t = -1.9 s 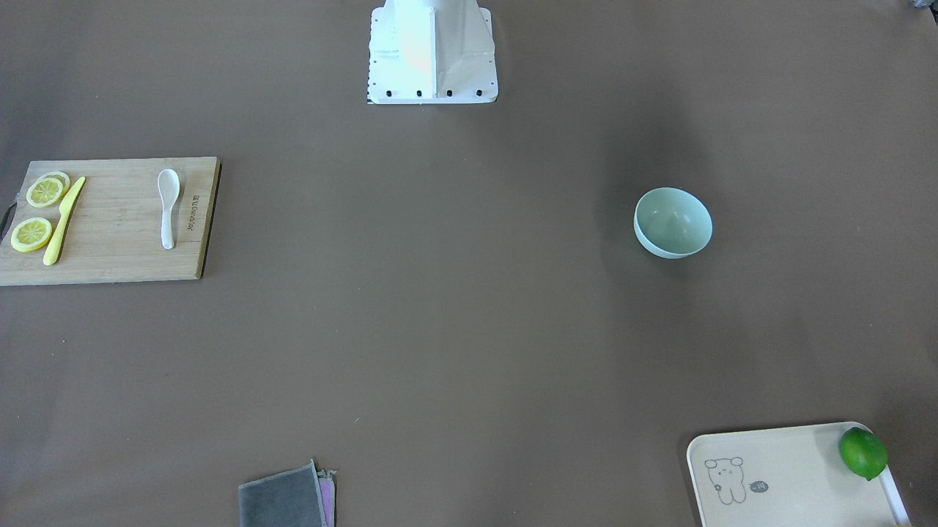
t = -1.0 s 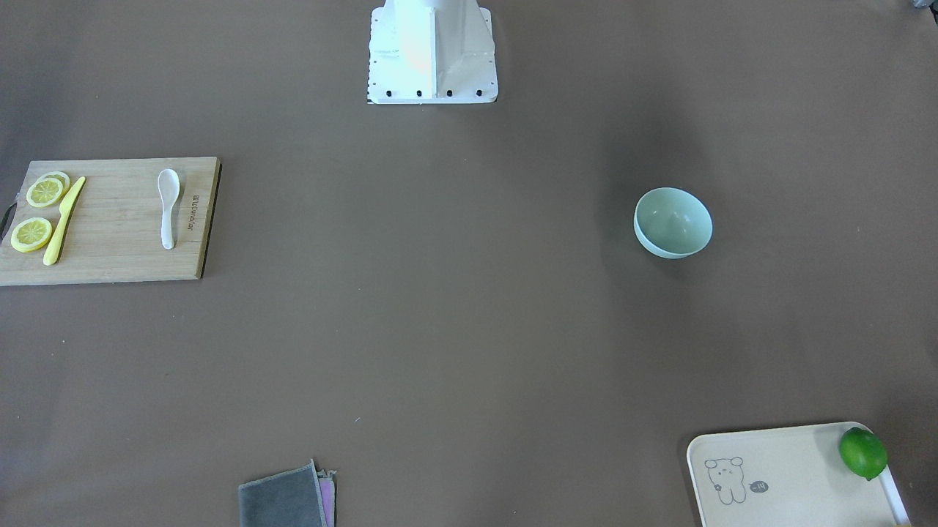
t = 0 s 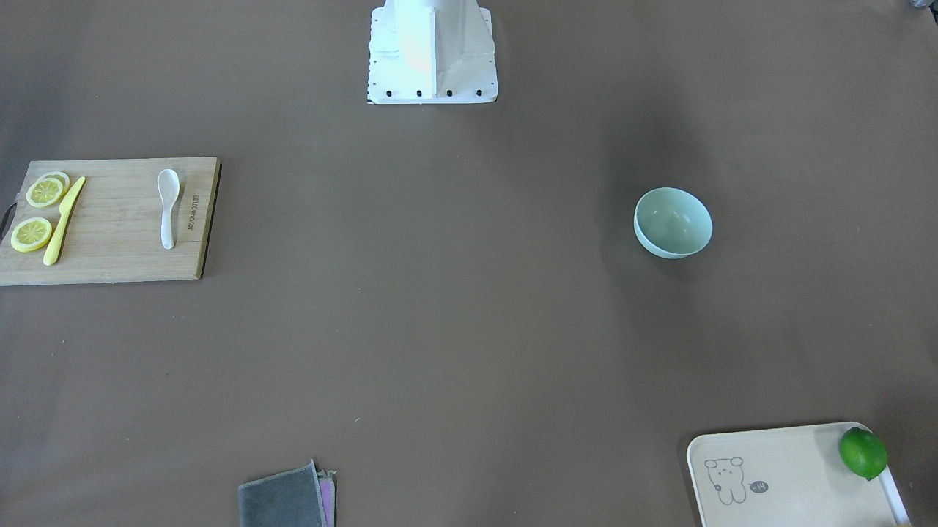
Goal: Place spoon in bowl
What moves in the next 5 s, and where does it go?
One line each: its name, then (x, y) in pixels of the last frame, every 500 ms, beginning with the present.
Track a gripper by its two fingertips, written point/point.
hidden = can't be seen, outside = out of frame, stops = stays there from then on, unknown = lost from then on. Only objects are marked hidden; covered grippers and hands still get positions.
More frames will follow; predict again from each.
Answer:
pale green bowl: (673, 222) (673, 222) (673, 222) (673, 222) (667, 222) (653, 222) (640, 222) (568, 215) (474, 204) (450, 198) (441, 193)
robot's left gripper: outside outside/(930, 164) (863, 198)/(814, 189) (770, 218)/(724, 210) (737, 230)/(695, 223) (719, 232)/(695, 227) (690, 227)/(689, 226) (585, 227)/(583, 226) (505, 209)/(503, 209) (476, 196)/(474, 196) (471, 192)/(470, 192)
robot's right gripper: outside outside outside outside outside outside outside (89, 228)/(35, 240) (174, 216)/(123, 227) (193, 216)/(148, 225) (183, 219)/(153, 224)

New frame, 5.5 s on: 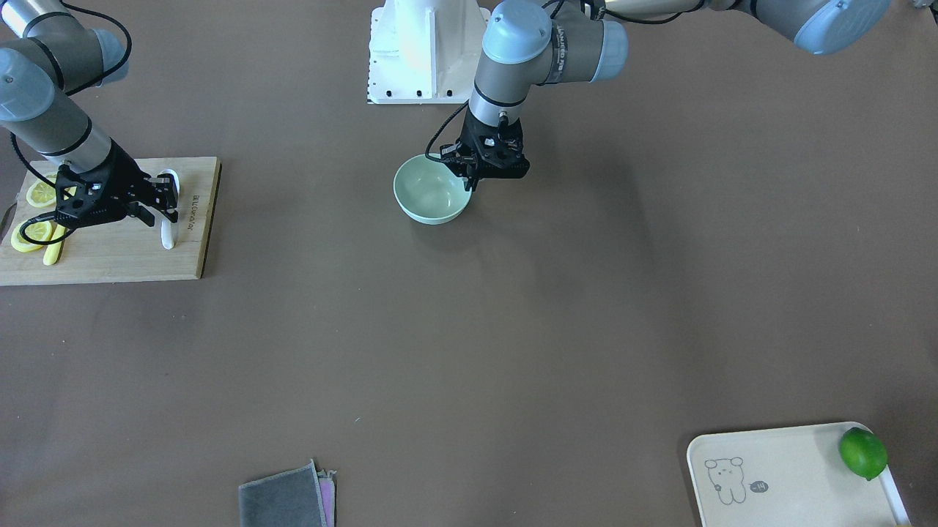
white spoon: (169, 205) (170, 205) (202, 203) (285, 197) (354, 197) (406, 204) (430, 207) stops
robot's left gripper: (471, 190)/(469, 190) (475, 191)/(468, 190) (495, 188)/(454, 186) (561, 197)/(512, 190) (686, 223)/(634, 211) (762, 227)/(709, 213) (771, 229)/(717, 214) (822, 229)/(766, 214) (936, 224)/(875, 208) outside outside
robot's right gripper: (177, 219)/(155, 223) (175, 219)/(163, 222) (188, 218)/(179, 220) (276, 212)/(267, 213) (378, 213)/(369, 211) (426, 219)/(418, 217) (427, 227)/(403, 222) (321, 211)/(267, 203) (120, 215)/(53, 214) outside outside

